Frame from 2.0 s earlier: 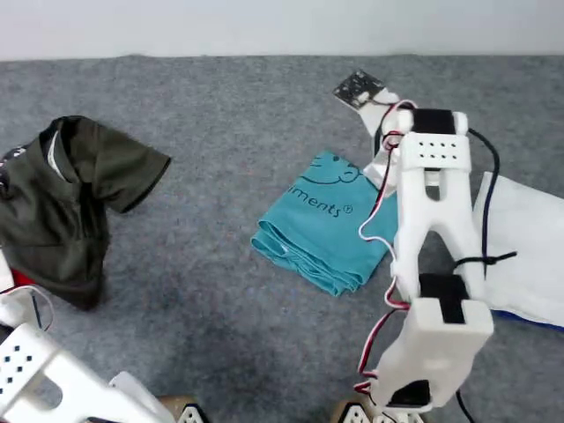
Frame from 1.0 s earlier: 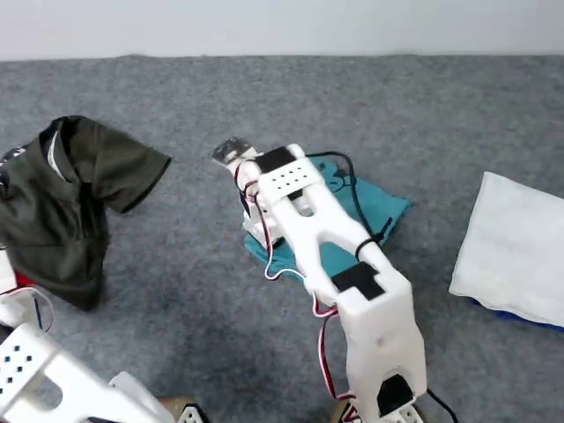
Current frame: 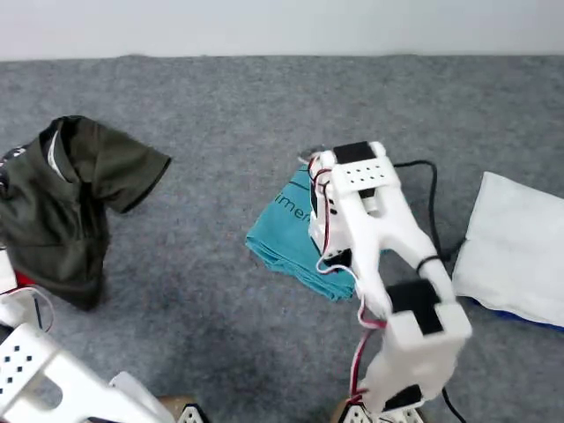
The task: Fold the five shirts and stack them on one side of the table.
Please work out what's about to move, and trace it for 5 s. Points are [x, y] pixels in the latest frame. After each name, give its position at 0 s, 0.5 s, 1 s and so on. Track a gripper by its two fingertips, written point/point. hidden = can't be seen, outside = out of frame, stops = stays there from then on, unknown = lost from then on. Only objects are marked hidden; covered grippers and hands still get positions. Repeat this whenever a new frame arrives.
teal T-shirt: [327, 226] [327, 226] [327, 226] [326, 224] [337, 228] [385, 239] [454, 219] [502, 220] [512, 236] [512, 249] [512, 249]
right gripper: [343, 263]/[354, 258] [341, 236]/[361, 239] [339, 218]/[370, 228] [342, 220]/[359, 226] [362, 219]/[371, 222] [403, 218]/[411, 219] [473, 193]/[481, 194] [525, 194]/[533, 196] [549, 216]/[557, 218] outside [500, 241]/[519, 238]

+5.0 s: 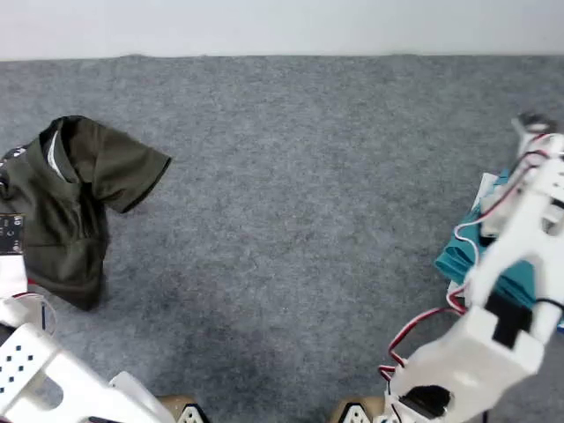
dark olive T-shirt: [69, 201] [69, 201] [69, 201] [69, 201] [70, 199] [119, 198] [168, 196] [201, 198] [210, 204] [219, 210] [225, 214]
left gripper: [28, 317]/[19, 321] [28, 317]/[19, 321] [55, 300]/[41, 301] [63, 251]/[28, 252] [95, 236]/[62, 233] [179, 222]/[157, 218] [263, 208]/[252, 203] [289, 197]/[283, 192] [228, 193]/[220, 189] [167, 189]/[158, 185] [130, 186]/[120, 183]
right gripper: [500, 241]/[519, 238] [458, 251]/[468, 250] [457, 235]/[466, 234] [426, 292]/[436, 291] [421, 315]/[431, 315] [423, 318]/[432, 317] [424, 320]/[434, 319] [416, 317]/[428, 314] [396, 307]/[413, 299] [375, 297]/[398, 285] [361, 290]/[383, 277]

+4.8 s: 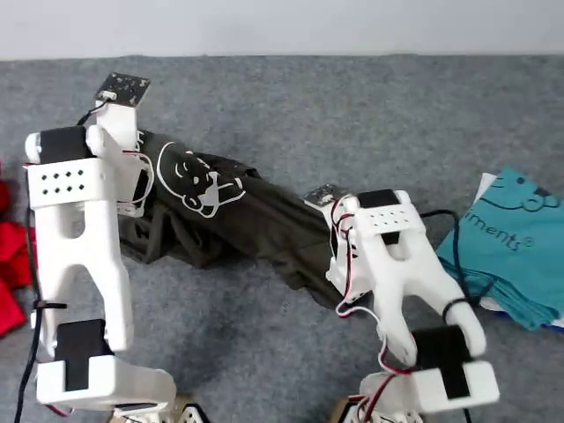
dark olive T-shirt: [225, 214] [225, 214] [220, 208] [207, 191] [230, 171] [249, 151] [264, 138] [273, 157] [281, 183] [282, 187] [283, 187]
left gripper: [130, 186]/[120, 183] [130, 186]/[120, 183] [128, 194]/[113, 190] [123, 213]/[97, 206] [124, 217]/[97, 208] [89, 224]/[70, 220] [62, 248]/[44, 247] [73, 253]/[55, 251] [168, 243]/[150, 234] [240, 237]/[215, 218] [259, 217]/[242, 204]
right gripper: [362, 291]/[389, 276] [359, 289]/[374, 280] [354, 251]/[362, 245] [345, 158]/[352, 152] [365, 70]/[373, 63] [392, 35]/[401, 29] outside outside [370, 39]/[378, 33] [361, 56]/[369, 50] [362, 54]/[370, 48]

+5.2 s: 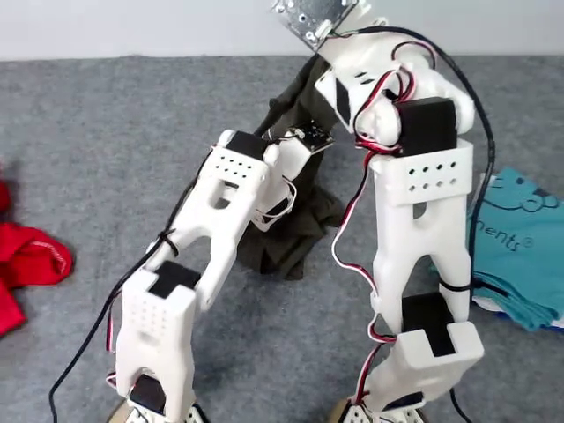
dark olive T-shirt: [284, 187] [293, 179] [292, 168] [276, 151] [260, 134] [254, 141] [280, 208] [273, 275] [269, 250] [268, 228] [273, 219]
left gripper: [263, 206]/[254, 198] [235, 181]/[227, 175] [190, 151]/[183, 146] [119, 113]/[112, 110] [47, 75]/[42, 74] outside outside outside outside [104, 123]/[97, 118] [121, 105]/[114, 100]
right gripper: [363, 54]/[371, 48] [403, 54]/[411, 49] [427, 55]/[435, 49] outside outside [520, 9]/[531, 6] [549, 145]/[559, 146] [553, 211]/[562, 213] [495, 150]/[503, 148] [446, 94]/[454, 89] [437, 79]/[446, 75]

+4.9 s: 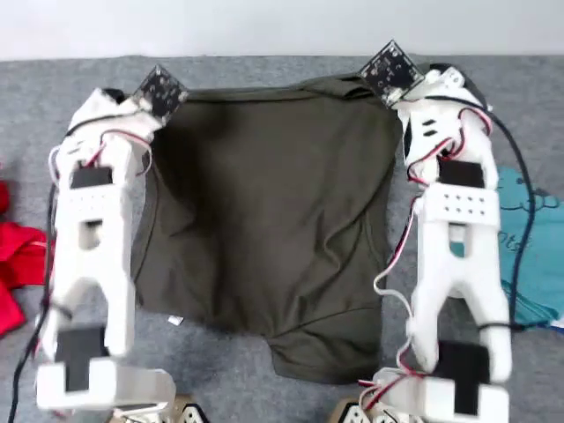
dark olive T-shirt: [273, 217] [274, 226] [274, 236] [275, 245] [275, 253] [275, 257] stops
left gripper: [120, 98]/[113, 93] [126, 135]/[119, 130] [132, 172]/[126, 167] [136, 207]/[130, 202] [131, 232]/[125, 227] [130, 250]/[121, 246] [129, 270]/[108, 266] [112, 264]/[82, 259] [120, 214]/[99, 206] [145, 206]/[131, 202] [134, 213]/[123, 209]
right gripper: [439, 71]/[448, 66] [429, 115]/[438, 110] [420, 159]/[428, 154] [411, 206]/[418, 199] [403, 260]/[410, 254] [397, 311]/[404, 303] [397, 323]/[405, 312] [396, 312]/[413, 293] [394, 254]/[411, 243] [387, 227]/[397, 223] [393, 221]/[402, 218]

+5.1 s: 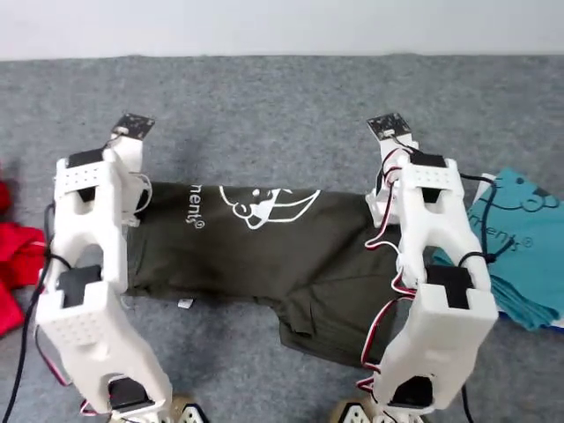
dark olive T-shirt: [274, 259] [274, 259] [274, 259] [274, 259] [274, 259] [274, 258] [274, 253] [267, 244] stops
left gripper: [131, 214]/[122, 211] [173, 213]/[161, 207] [232, 225]/[218, 215] [305, 298]/[296, 275] [335, 360]/[333, 327] [341, 348]/[339, 336] [365, 327]/[363, 320] [339, 268]/[335, 260] [322, 246]/[312, 233] [311, 236]/[294, 217] [234, 229]/[206, 218]
right gripper: [394, 220]/[403, 217] [419, 218]/[429, 215] [451, 225]/[461, 223] [483, 250]/[493, 249] [493, 258]/[504, 258] stops

